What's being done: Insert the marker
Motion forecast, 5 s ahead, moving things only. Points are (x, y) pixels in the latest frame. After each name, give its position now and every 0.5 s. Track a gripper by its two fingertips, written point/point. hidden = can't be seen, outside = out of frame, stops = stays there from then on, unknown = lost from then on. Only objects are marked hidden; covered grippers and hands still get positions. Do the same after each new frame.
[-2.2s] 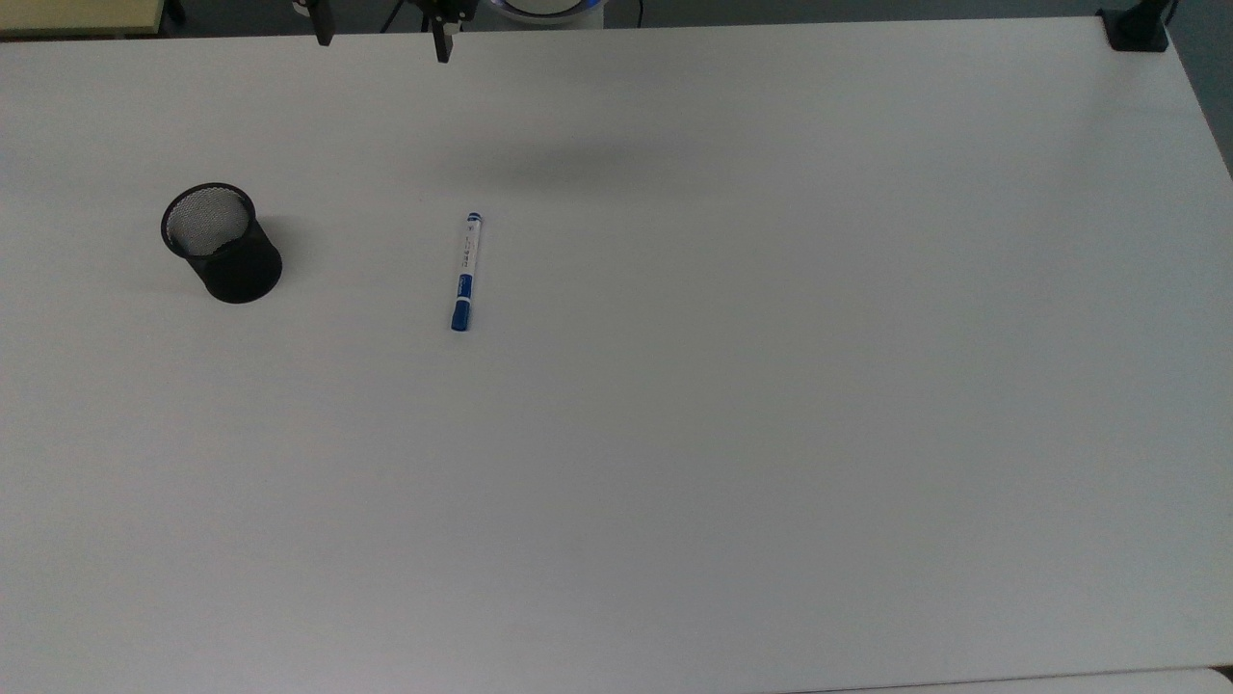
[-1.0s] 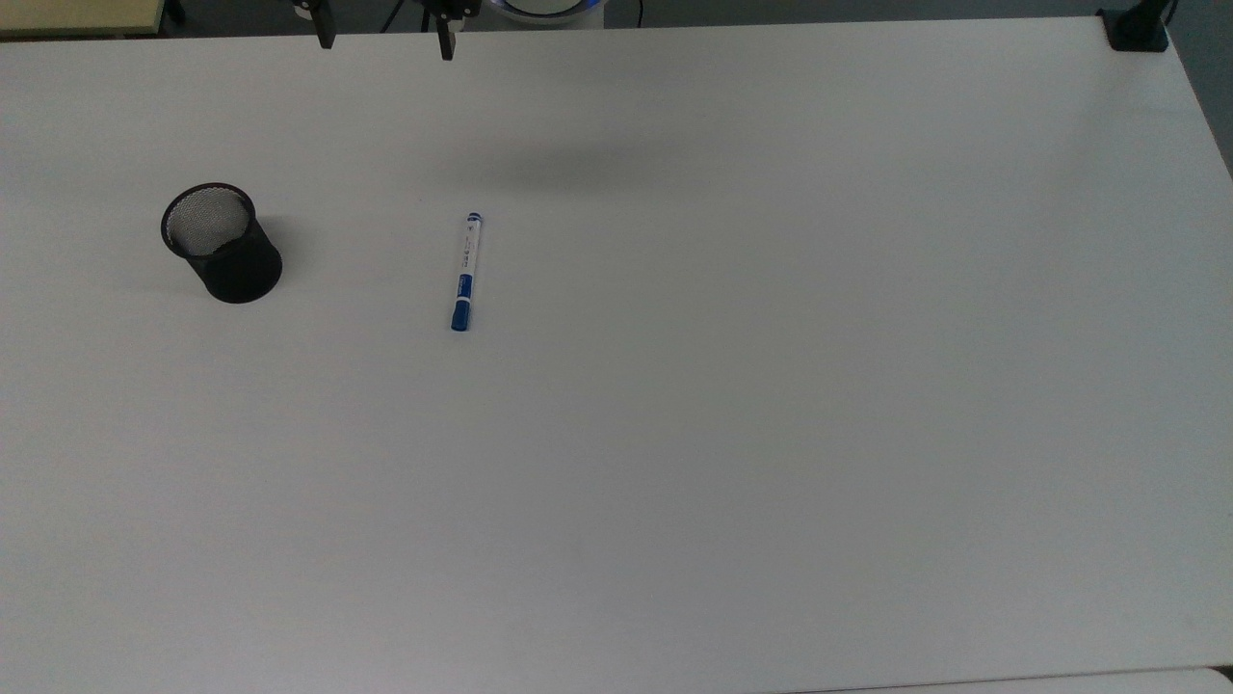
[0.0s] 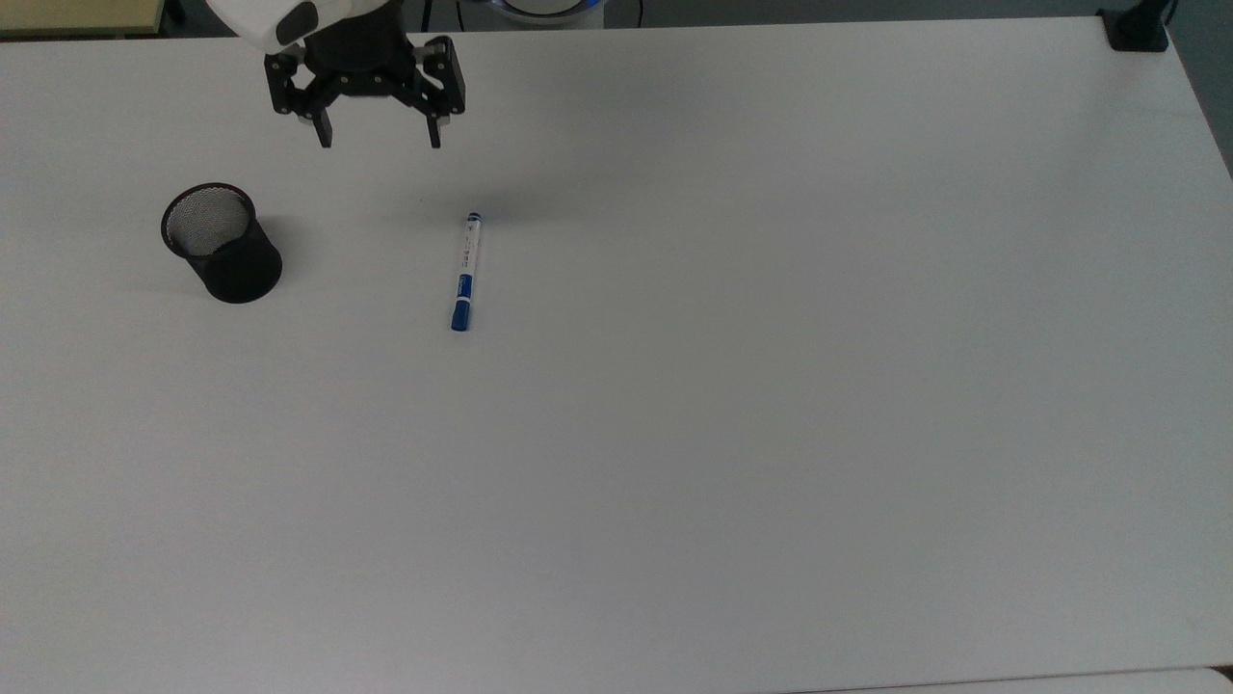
blue and white marker: (466, 272) (466, 272) (466, 272) (466, 272) (464, 273) (453, 269) (375, 215) (236, 124) (167, 129) (151, 171) (165, 213)
gripper: (331, 142)/(430, 142) (368, 235)/(457, 242) (400, 287)/(480, 296) (417, 311)/(484, 319) (443, 319)/(461, 321) (443, 320)/(459, 322) (352, 267)/(370, 270) (184, 147)/(204, 151) (116, 149)/(136, 152) (102, 184)/(122, 186) (134, 239)/(153, 242)

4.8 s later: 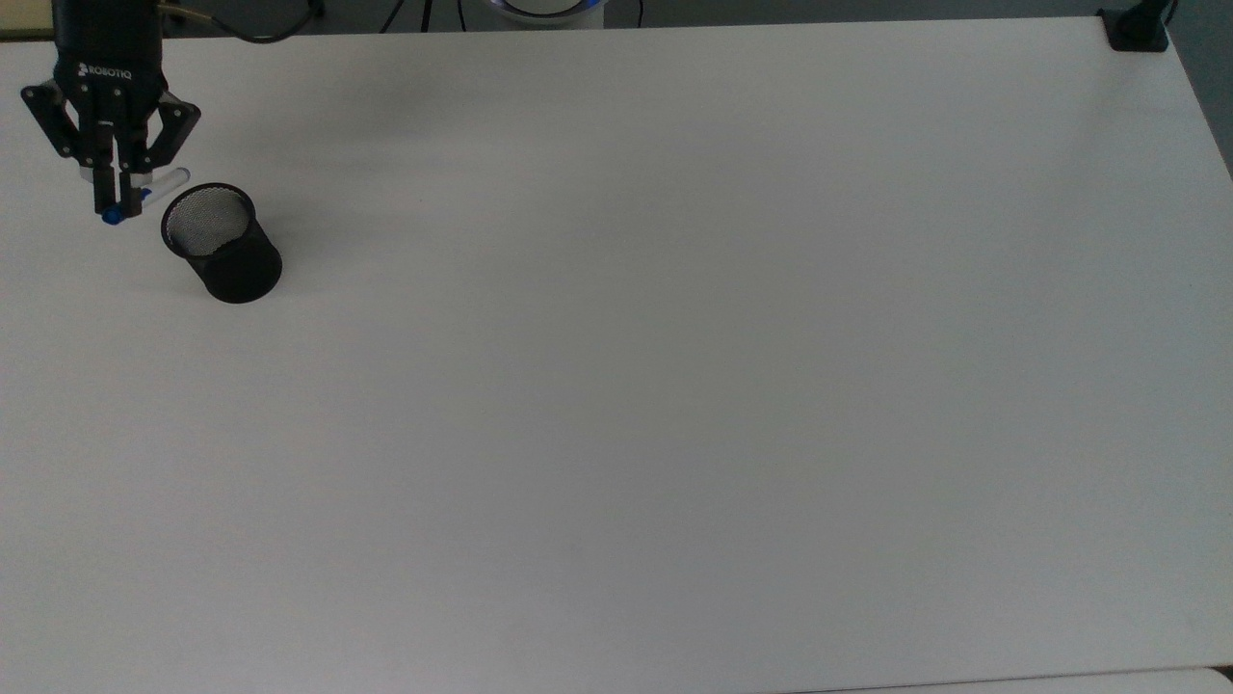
blue and white marker: (148, 195) (183, 232) (189, 239) (196, 237) (198, 232) (214, 235) stops
gripper: (108, 213)/(127, 215) (153, 259)/(172, 261) (155, 262)/(174, 264) (161, 261)/(180, 263) (161, 256)/(181, 259) (134, 245)/(189, 252) (85, 202)/(169, 217) (84, 185)/(173, 191) (54, 138)/(142, 122) (88, 83)/(169, 51) (104, 31)/outside

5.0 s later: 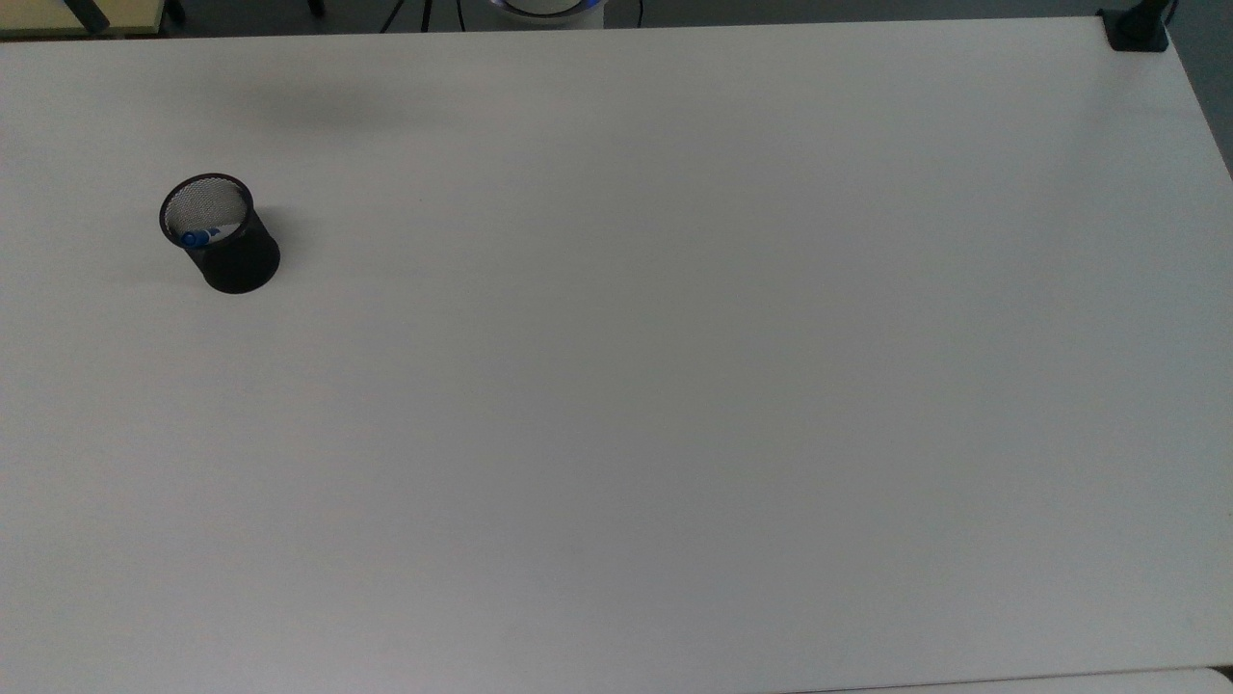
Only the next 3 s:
gripper: (105, 29)/outside (147, 4)/outside outside (262, 15)/(373, 20) (279, 39)/(392, 48) (280, 39)/(393, 48) (307, 45)/(420, 52)

